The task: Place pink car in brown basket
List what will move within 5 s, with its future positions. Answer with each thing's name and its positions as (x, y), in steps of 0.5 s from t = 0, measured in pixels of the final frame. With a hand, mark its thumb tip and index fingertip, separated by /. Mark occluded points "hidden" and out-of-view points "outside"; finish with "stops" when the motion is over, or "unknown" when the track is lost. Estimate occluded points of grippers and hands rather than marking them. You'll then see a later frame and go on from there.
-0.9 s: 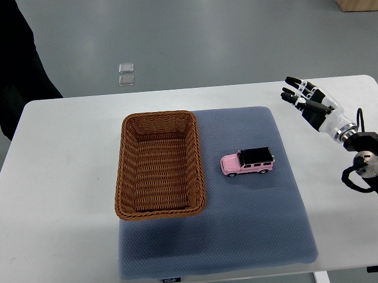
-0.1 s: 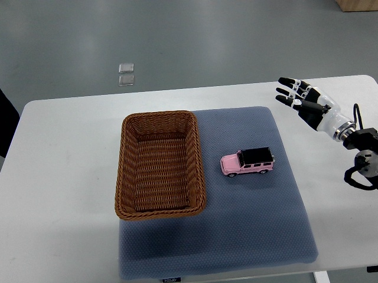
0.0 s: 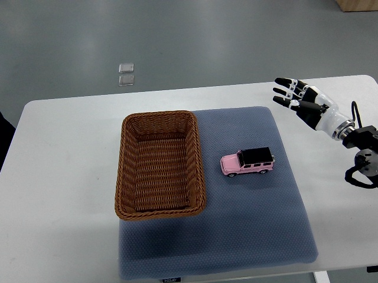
pink toy car with black roof: (247, 162) (247, 162) (247, 162) (247, 162) (247, 162) (247, 162) (249, 163) (250, 163) (216, 141) (176, 131) (158, 159)
white and black robot hand: (273, 98)/(276, 80) (263, 107)/(259, 80) (252, 132)/(238, 98) (247, 158)/(228, 134) (250, 171)/(229, 150) (258, 174)/(237, 154) (258, 171)/(240, 156) (255, 168)/(244, 163) (222, 145)/(210, 140) (184, 136)/(171, 131) (181, 152)/(159, 131)

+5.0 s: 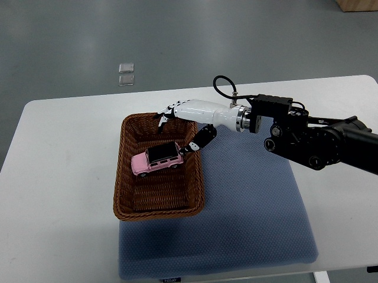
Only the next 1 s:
white and black robot hand: (181, 152)/(159, 131) (211, 101)/(204, 72) (263, 92)/(270, 73)

